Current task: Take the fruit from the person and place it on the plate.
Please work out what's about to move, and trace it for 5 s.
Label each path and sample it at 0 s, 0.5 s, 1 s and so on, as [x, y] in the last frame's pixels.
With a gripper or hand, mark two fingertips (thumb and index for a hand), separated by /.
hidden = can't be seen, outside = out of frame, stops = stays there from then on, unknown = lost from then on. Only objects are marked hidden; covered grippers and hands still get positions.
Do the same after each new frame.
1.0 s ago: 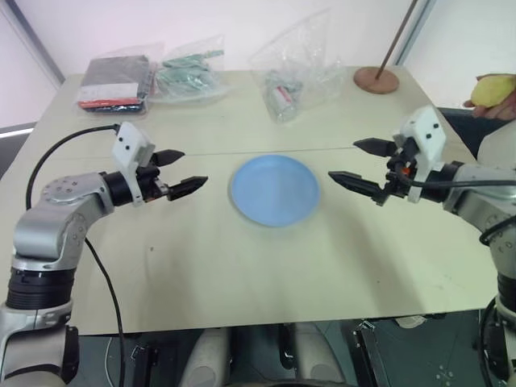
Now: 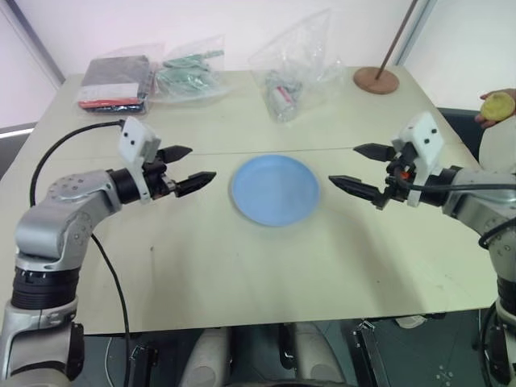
yellow pear: [497, 106] [430, 22] [243, 42] [199, 57] [199, 58] [198, 57] [197, 55] [218, 70] [253, 121] [271, 170] [272, 183]
left gripper: [193, 149]/[216, 173] [193, 148]/[217, 173] [191, 140]/[216, 161] [181, 107]/[211, 115] [185, 80]/[220, 85] [186, 67]/[223, 74] [190, 65]/[218, 70] [212, 80]/[235, 91] [249, 125]/[260, 141] [267, 168]/[272, 187] [269, 177]/[274, 206]
right gripper: [353, 148]/[328, 177] [355, 148]/[330, 177] [357, 142]/[330, 171] [355, 139]/[327, 168] [353, 137]/[326, 166] [353, 137]/[326, 166] [353, 137]/[326, 165] [353, 138]/[326, 166] [347, 143]/[322, 173] [344, 155]/[319, 184] [345, 156]/[319, 185]
person's hand: [481, 97]/[476, 119] [413, 17]/[404, 32] [225, 21]/[218, 36] [181, 35]/[176, 46] [181, 47]/[176, 46] [179, 51]/[175, 46] [178, 50]/[176, 39] [335, 69]/[325, 73] outside outside outside

